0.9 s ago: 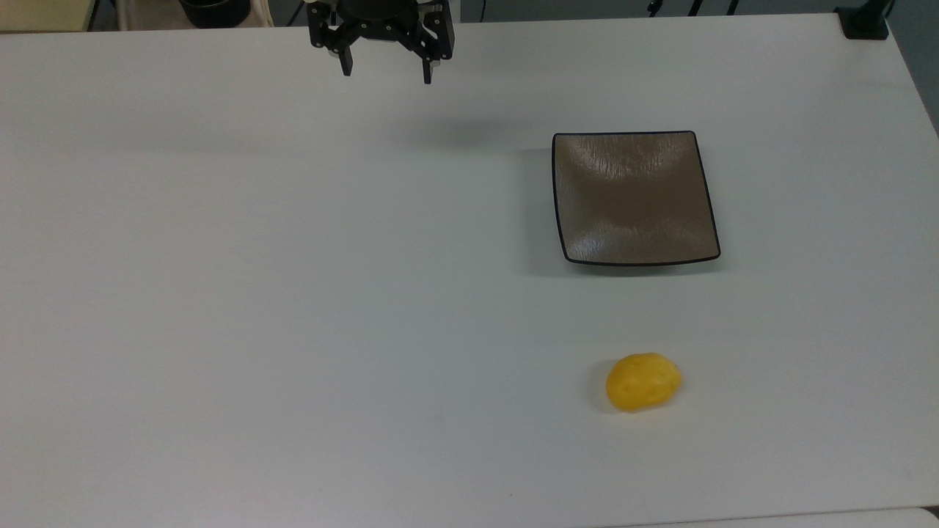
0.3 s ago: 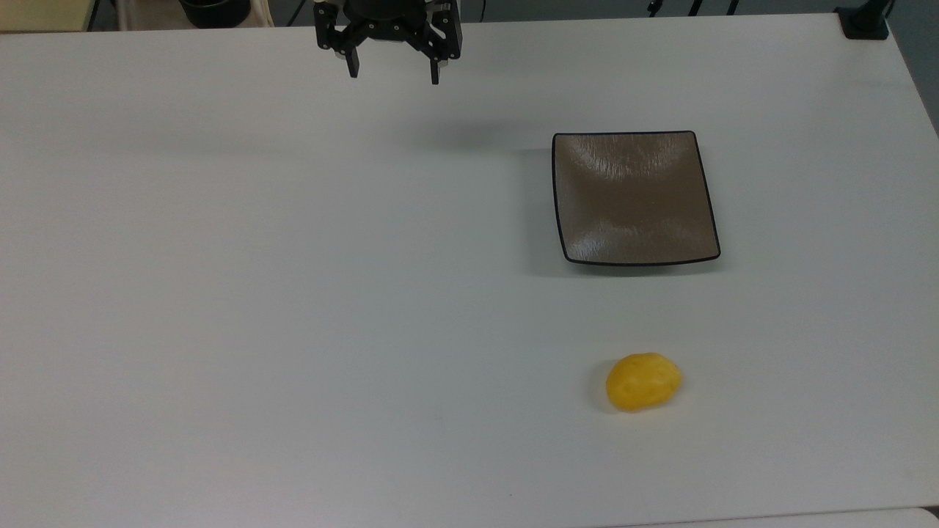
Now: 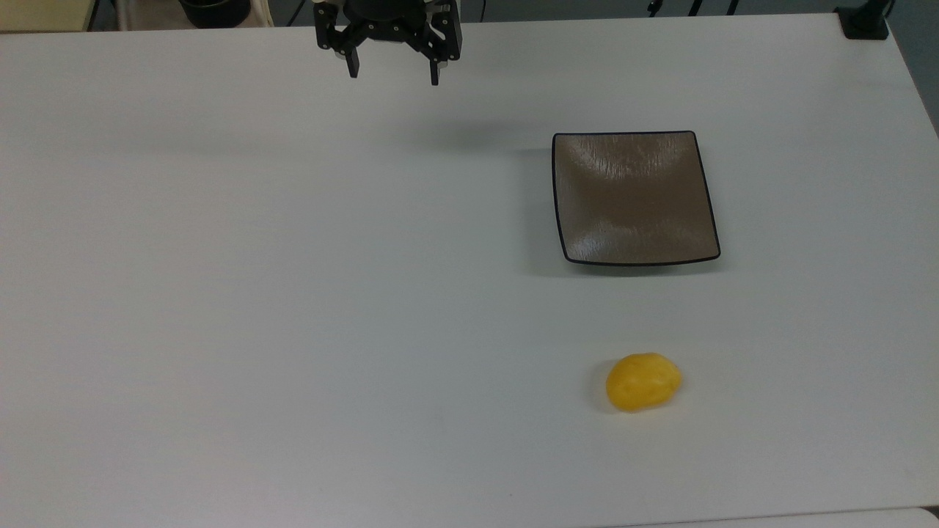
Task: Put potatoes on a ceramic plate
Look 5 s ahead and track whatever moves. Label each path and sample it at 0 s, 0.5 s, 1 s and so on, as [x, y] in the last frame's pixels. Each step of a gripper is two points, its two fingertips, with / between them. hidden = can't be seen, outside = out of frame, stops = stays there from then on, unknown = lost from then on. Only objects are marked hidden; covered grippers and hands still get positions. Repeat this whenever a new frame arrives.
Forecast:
yellow potato: [643, 381] [643, 381] [643, 381] [643, 381] [643, 381] [643, 381] [643, 381] [643, 381] [642, 383] [649, 382] [655, 348]
gripper: [358, 73]/[432, 80] [370, 77]/[442, 86] [419, 134]/[490, 152] [515, 214]/[580, 240] [561, 277]/[616, 314] [587, 323]/[638, 361] [606, 350]/[659, 384] [615, 358]/[671, 389] [622, 371]/[673, 396] [629, 377]/[672, 398] [643, 346]/[693, 363]

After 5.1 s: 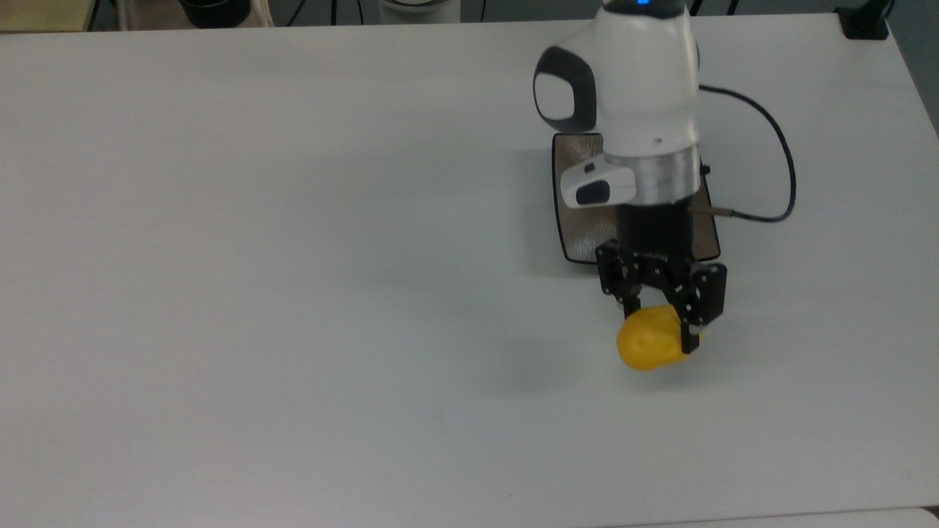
yellow potato: [656, 336] [654, 265] [654, 215] [635, 208] [628, 221] [636, 204] [640, 180] [643, 177] [644, 181] stops
gripper: [637, 331]/[687, 348] [634, 257]/[684, 271] [636, 208]/[685, 218] [621, 197]/[685, 212] [589, 188]/[654, 205] [515, 133]/[585, 139] [416, 100]/[487, 104] [378, 83]/[450, 86] [367, 71]/[441, 71] [365, 51]/[438, 52] [355, 50]/[428, 52]

